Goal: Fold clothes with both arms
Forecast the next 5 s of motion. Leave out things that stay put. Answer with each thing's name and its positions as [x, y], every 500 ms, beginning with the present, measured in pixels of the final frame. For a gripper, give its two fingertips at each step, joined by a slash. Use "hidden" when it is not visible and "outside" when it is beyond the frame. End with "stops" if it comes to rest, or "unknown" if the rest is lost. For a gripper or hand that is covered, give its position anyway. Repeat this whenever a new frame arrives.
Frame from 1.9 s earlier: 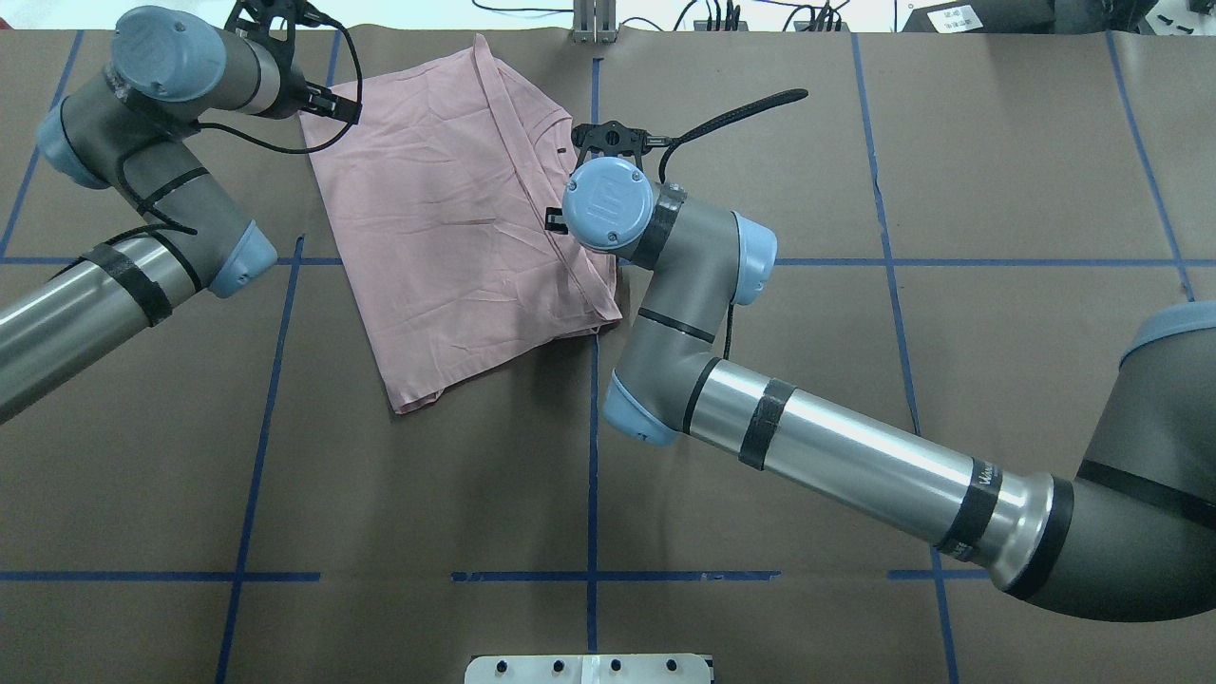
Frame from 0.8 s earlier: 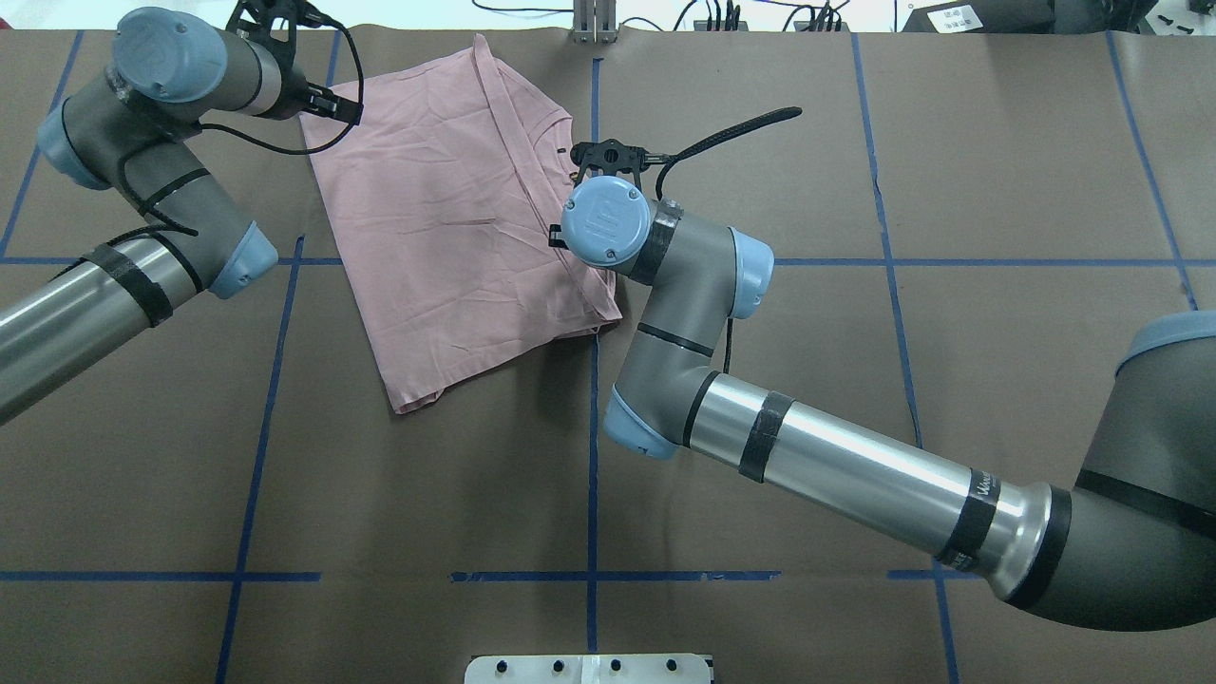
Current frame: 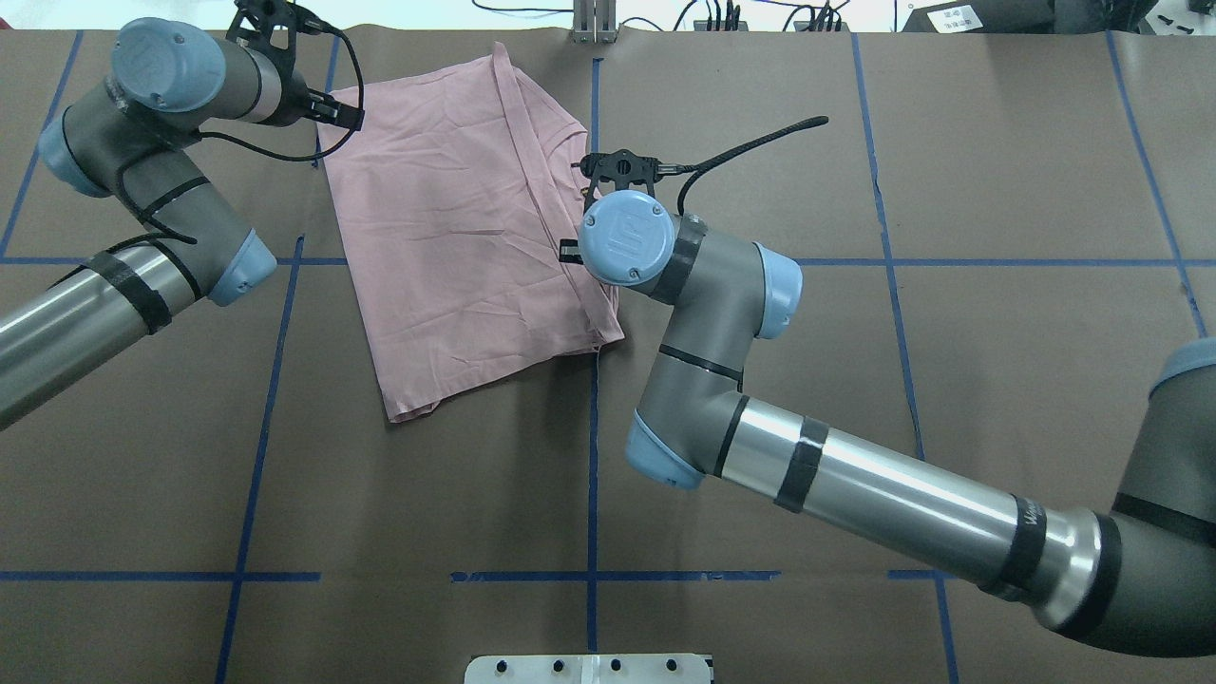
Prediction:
pink shirt: [475, 230] [534, 292] [572, 328] stops
robot's left gripper: [296, 96]/[356, 118] [303, 97]/[364, 119] [314, 106]/[375, 128] [356, 164]/[415, 180] [406, 333]/[466, 338] [414, 466]/[478, 463] [428, 490]/[461, 483] [431, 503]/[466, 496] [440, 511]/[471, 504] [448, 518]/[469, 513] [459, 516]/[460, 516]
robot's right gripper: [610, 263]/[611, 263] [659, 368]/[661, 368] [706, 413]/[711, 413] [718, 425]/[771, 421] [714, 427]/[790, 421] stops

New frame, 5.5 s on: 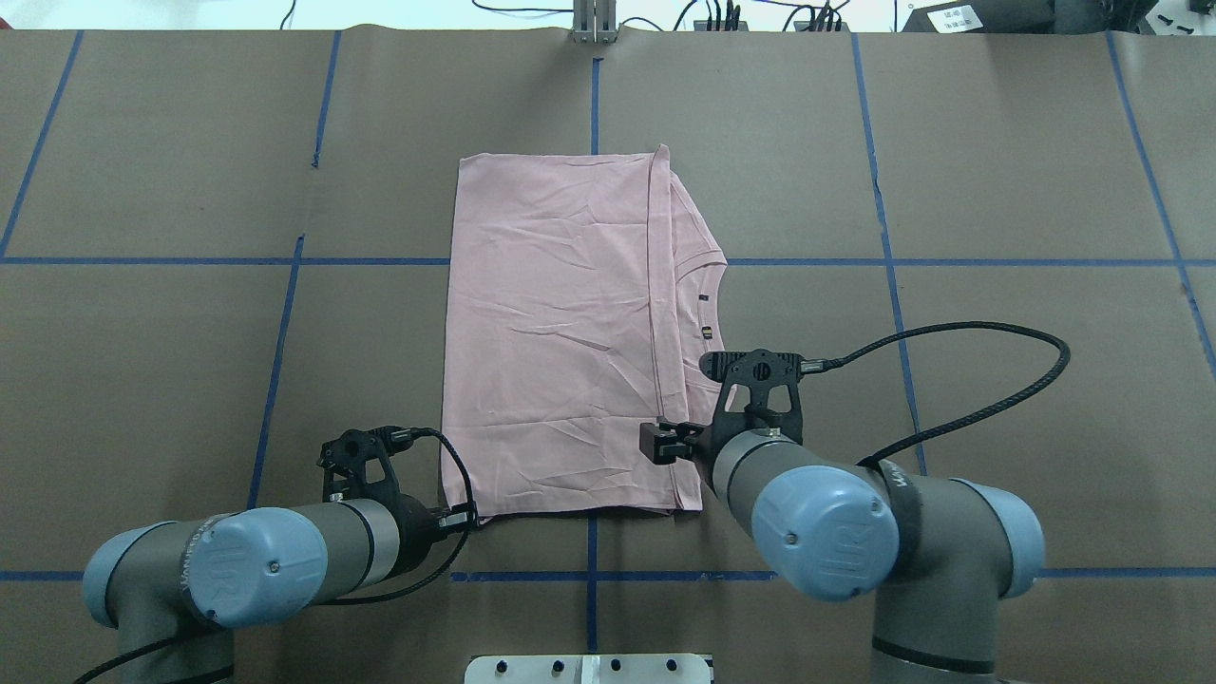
pink shirt: [580, 334] [580, 334] [580, 334] [580, 334] [580, 334] [580, 334] [580, 334] [580, 334] [580, 334] [583, 348] [590, 424]
robot's left gripper: [461, 516]/[462, 516] [461, 516]/[462, 516] [462, 515]/[463, 515] [461, 515]/[462, 515] [461, 515]/[461, 515] [460, 515]/[461, 515] [460, 515]/[461, 515] [461, 515]/[462, 515] [462, 515]/[463, 515] [460, 523]/[461, 523] [433, 559]/[435, 558]
robot's right gripper: [663, 427]/[739, 426] [651, 450]/[713, 458] [642, 460]/[700, 469] [644, 475]/[700, 484] [647, 477]/[700, 485] [651, 477]/[700, 485] [653, 477]/[699, 485] [672, 480]/[678, 481] [674, 479]/[676, 479] [679, 474]/[682, 474] [714, 507]/[717, 508]

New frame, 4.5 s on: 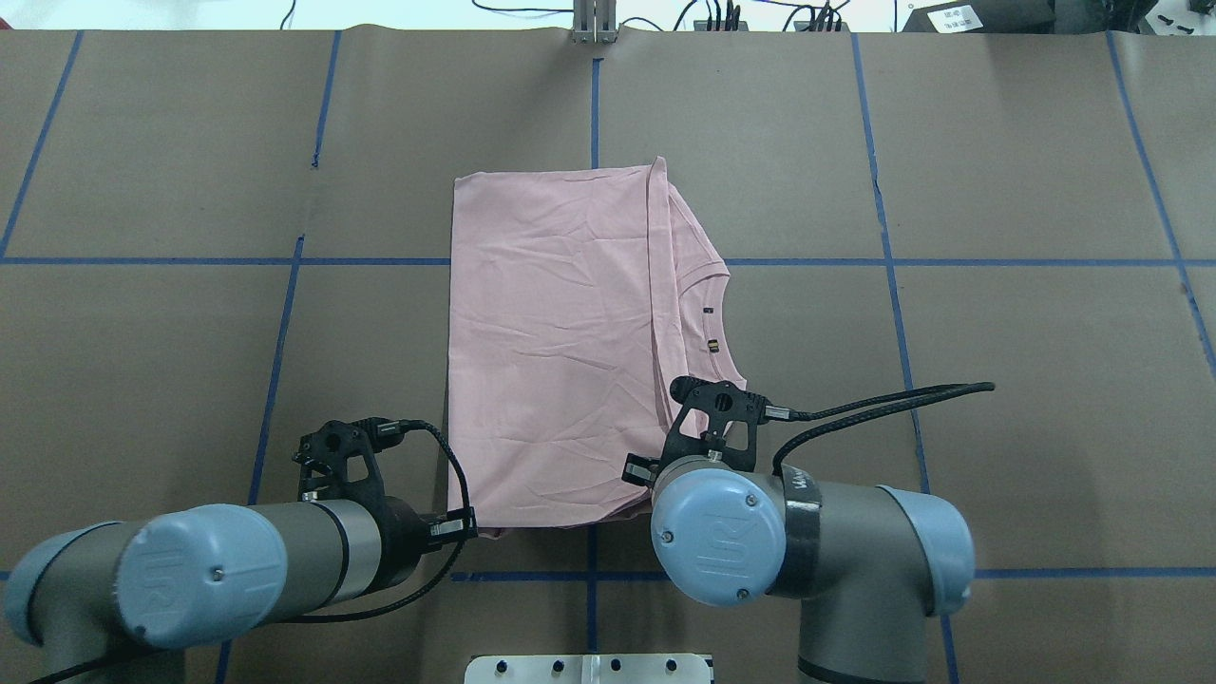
pink shirt: [583, 350] [590, 429] [592, 419] [593, 403] [595, 396] [597, 389] stops
robot's left gripper: [459, 525]/[460, 525] [433, 560]/[434, 560] [456, 532]/[458, 532] [472, 417]/[473, 417] [481, 294]/[485, 294] [424, 222]/[489, 231] [358, 207]/[429, 227] [126, 146]/[203, 191] outside outside outside
robot's right gripper: [681, 474]/[684, 475] [715, 508]/[719, 509] [708, 495]/[712, 496] [693, 399]/[696, 400] [671, 314]/[686, 316] [641, 234]/[705, 238] [702, 193]/[775, 192] [947, 155]/[1029, 135] [1200, 219]/outside outside outside

